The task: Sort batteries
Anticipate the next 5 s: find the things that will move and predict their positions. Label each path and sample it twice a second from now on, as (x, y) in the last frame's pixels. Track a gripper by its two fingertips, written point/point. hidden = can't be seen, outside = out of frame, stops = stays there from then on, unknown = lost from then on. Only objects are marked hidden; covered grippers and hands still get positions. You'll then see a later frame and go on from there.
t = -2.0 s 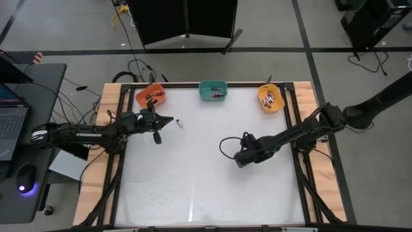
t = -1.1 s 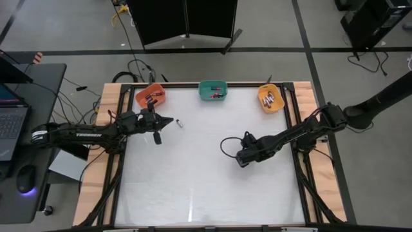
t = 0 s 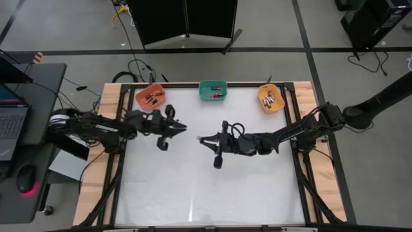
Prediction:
black and copper battery: (199, 139) (199, 137) (199, 137) (200, 138) (199, 138) (197, 136) (191, 128) hidden hidden hidden hidden
robot's left gripper: (186, 126)/(186, 128) (198, 132)/(196, 140) (202, 134)/(200, 142) (204, 138)/(203, 143) (204, 139)/(204, 141) (201, 137)/(201, 140) (195, 128)/(195, 130) (172, 107)/(173, 108) (152, 90)/(154, 91) (155, 93)/(156, 94) (155, 98)/(156, 99)
robot's right gripper: (200, 141)/(201, 138) (200, 140)/(200, 137) (200, 139)/(200, 137) (200, 140)/(200, 137) (200, 140)/(200, 137) (201, 139)/(204, 129) (209, 135)/(213, 126) (214, 137)/(218, 129) (217, 138)/(221, 131) (220, 140)/(224, 133) (221, 140)/(224, 134)

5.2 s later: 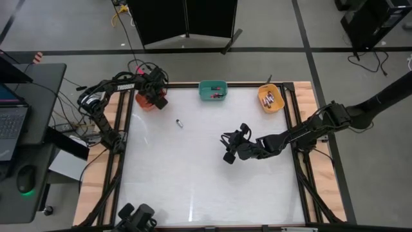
robot's left gripper: (154, 98)/(156, 99) (152, 93)/(155, 96) (171, 100)/(171, 100) (180, 123)/(180, 125) (178, 119)/(178, 125) (178, 120)/(177, 125) (175, 121)/(174, 126) (176, 123)/(176, 128) (178, 122)/(179, 127) (177, 123)/(178, 125) (182, 122)/(182, 124)

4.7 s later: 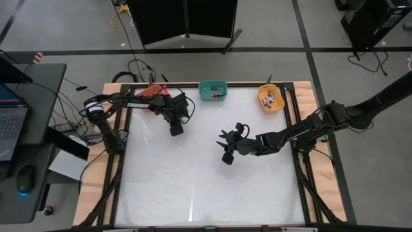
silver battery: hidden hidden (210, 131) (210, 135) (215, 135) (215, 135) (215, 135) (215, 134) (218, 131) (228, 120) hidden
robot's left gripper: (178, 123)/(179, 124) (192, 125)/(192, 127) (211, 131)/(210, 132) (212, 136)/(211, 138) (215, 137)/(215, 139) (215, 137)/(215, 139) (215, 136)/(215, 139) (216, 137)/(214, 142) (214, 135)/(212, 142) (200, 130)/(199, 137) (195, 128)/(195, 135)
robot's right gripper: (217, 142)/(219, 136) (217, 143)/(219, 137) (215, 140)/(217, 134) (212, 138)/(213, 132) (211, 138)/(213, 133) (212, 137)/(212, 134) (212, 135)/(212, 132) (212, 135)/(212, 132) (213, 133)/(214, 130) (223, 123)/(224, 120) (254, 107)/(256, 106)

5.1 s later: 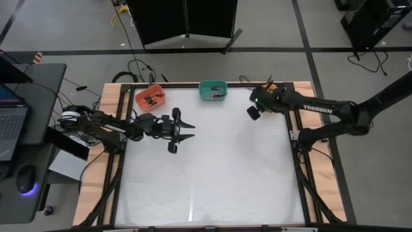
robot's left gripper: (195, 128)/(195, 135) (196, 128)/(195, 135) (195, 127)/(195, 135) (195, 127)/(195, 135) (195, 127)/(195, 135) (195, 128)/(195, 135) (195, 128)/(195, 134) (195, 131)/(195, 131) (192, 129)/(192, 129) (192, 128)/(192, 128) (173, 122)/(173, 122)
robot's right gripper: (258, 104)/(260, 103) (268, 102)/(270, 101) (269, 101)/(271, 100) (264, 103)/(267, 102) (263, 102)/(266, 101) (262, 101)/(266, 99) (247, 100)/(247, 100) (234, 118)/(234, 118) (237, 130)/(237, 129) (248, 130)/(248, 130) (253, 130)/(253, 130)

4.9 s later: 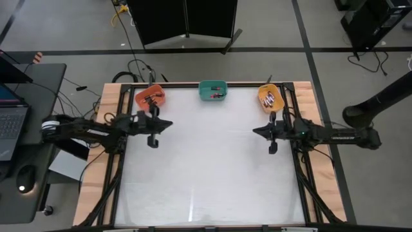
robot's left gripper: (174, 123)/(174, 123) (169, 120)/(169, 121) (158, 122)/(158, 122) (159, 124)/(159, 124) (160, 124)/(160, 124) (160, 124)/(160, 124) (159, 121)/(159, 121) stops
robot's right gripper: (253, 130)/(253, 130) (255, 129)/(255, 129) (255, 129)/(255, 129) (255, 127)/(256, 127) (256, 122)/(256, 122) stops

